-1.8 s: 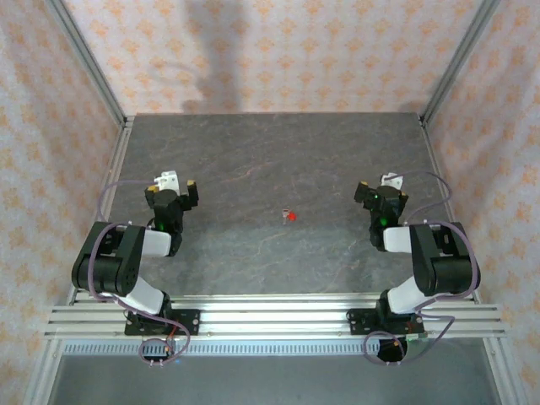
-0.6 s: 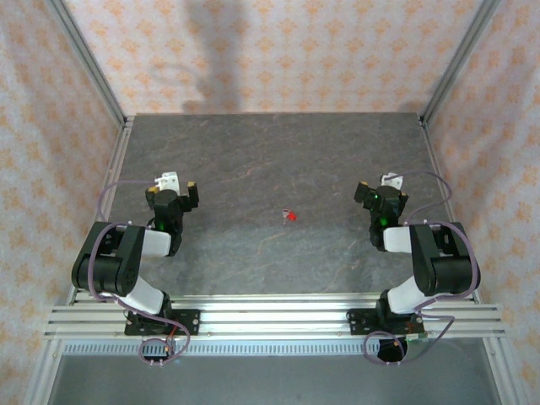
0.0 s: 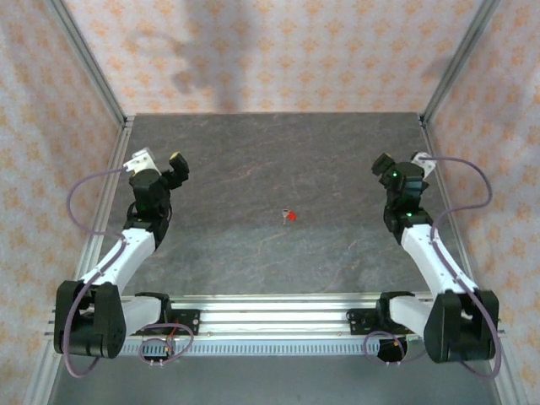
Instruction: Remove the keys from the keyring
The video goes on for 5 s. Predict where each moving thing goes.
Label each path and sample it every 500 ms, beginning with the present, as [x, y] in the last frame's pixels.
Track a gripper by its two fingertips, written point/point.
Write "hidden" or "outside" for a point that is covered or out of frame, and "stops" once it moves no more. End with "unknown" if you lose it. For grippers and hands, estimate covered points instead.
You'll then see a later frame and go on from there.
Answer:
robot's left gripper: [147, 169]/[175, 156] [226, 179]/[232, 178] [277, 193]/[287, 194] [286, 202]/[296, 205] [283, 203]/[292, 207] [281, 205]/[292, 209] [283, 207]/[289, 210] [279, 207]/[286, 211] [275, 209]/[282, 213] [274, 207]/[278, 209] [273, 206]/[280, 209]
robot's right gripper: [387, 158]/[412, 175] [368, 185]/[377, 192] [356, 215]/[365, 223] stops

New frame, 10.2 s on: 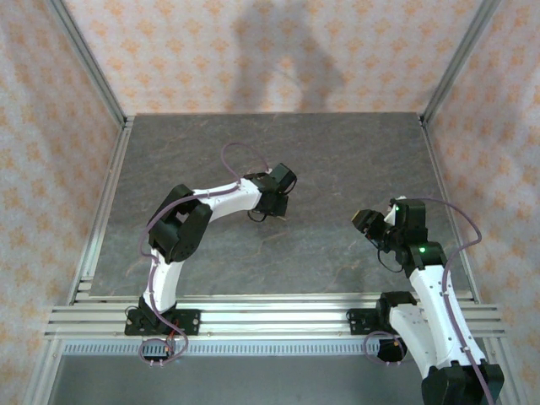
keyring with keys and red tag: [281, 211] hidden [296, 192] [302, 194] [307, 197] [309, 197] [309, 196] [313, 192] stops
robot's left gripper: [273, 208]/[274, 208] [277, 194]/[277, 194] [292, 184]/[292, 184] [305, 185]/[305, 185] [307, 187]/[307, 187] [312, 186]/[312, 186] [312, 186]/[312, 186] [307, 183]/[310, 187] [296, 180]/[303, 187] [302, 187]/[308, 195] [310, 186]/[313, 190]
robot's right gripper: [356, 219]/[366, 228] [355, 218]/[365, 227] [346, 193]/[354, 198] [325, 190]/[331, 192] [312, 196]/[319, 195] [311, 196]/[318, 194] [312, 192]/[315, 191] [315, 189]/[315, 189] [319, 188]/[319, 188] [319, 191]/[319, 191] [317, 194]/[317, 193]

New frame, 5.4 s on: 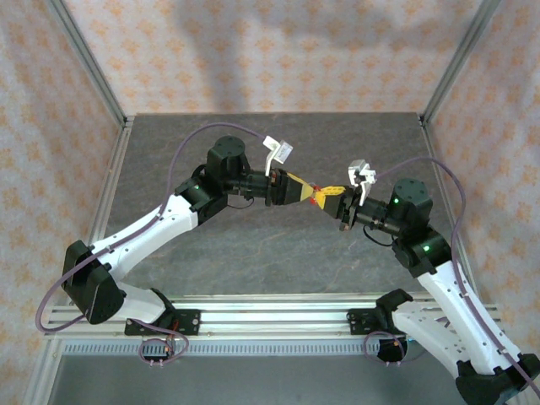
keyring with keys and red tag: [314, 194] [314, 194] [314, 195] [313, 193] [311, 190] [310, 187] stops
robot's left gripper: [310, 188]/[312, 191] [310, 189]/[312, 192] [310, 187]/[312, 190] [310, 188]/[310, 188] [308, 183]/[308, 183] stops
robot's right gripper: [318, 194]/[318, 194] [318, 195]/[318, 195] [318, 195]/[318, 195] [318, 196]/[318, 196] [320, 198]/[326, 192] [315, 187]/[319, 184] [314, 182]/[317, 180] [314, 180]/[317, 178] [315, 180]/[318, 177] [318, 180]/[321, 177] [314, 173]/[317, 170]

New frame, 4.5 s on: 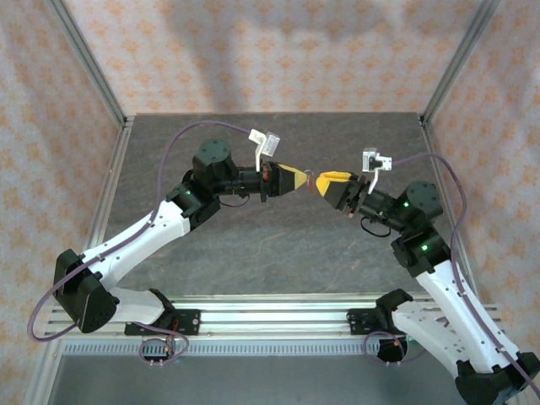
keyring with keys and red tag: [309, 180] [309, 183] [309, 188] [311, 185] [321, 171] [321, 177] [321, 179] hidden hidden hidden hidden
robot's left gripper: [306, 177]/[306, 177] [306, 180]/[306, 180] [308, 183]/[308, 183] [307, 180]/[307, 181] [278, 168]/[286, 174] [294, 176]/[311, 192] [305, 169]/[324, 189] [312, 165]/[326, 179] [320, 167]/[325, 173] [322, 171]/[322, 171] [291, 157]/[291, 158]
robot's right gripper: [318, 180]/[321, 177] [314, 173]/[317, 170] [311, 178]/[313, 176] [312, 174]/[313, 174] [329, 156]/[329, 156] [329, 166]/[330, 166] [327, 165]/[327, 165] [325, 164]/[325, 164] [325, 163]/[325, 163] [323, 161]/[327, 165] [334, 154]/[343, 159]

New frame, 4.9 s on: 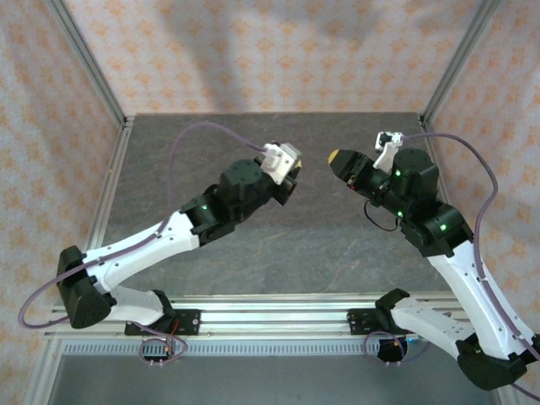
keyring with keys and red tag: hidden [288, 174] [293, 178] [299, 183] [301, 184] [299, 185] [298, 186] [298, 185] [297, 186] [297, 187] [294, 181]
robot's left gripper: [298, 160]/[298, 160] [287, 166]/[287, 166] [301, 173]/[301, 173] [301, 172]/[301, 172] [300, 171]/[300, 171] [294, 167]/[293, 170] [278, 162]/[281, 168] [293, 175]/[295, 181] stops
robot's right gripper: [332, 155]/[341, 161] [312, 162]/[317, 163] [308, 165]/[309, 162] [305, 169]/[305, 166] [302, 170]/[302, 169] [302, 172]/[302, 172] [301, 174]/[301, 174] [299, 177]/[299, 177] [298, 178]/[298, 178] [298, 180]/[298, 180] [303, 181]/[306, 175]

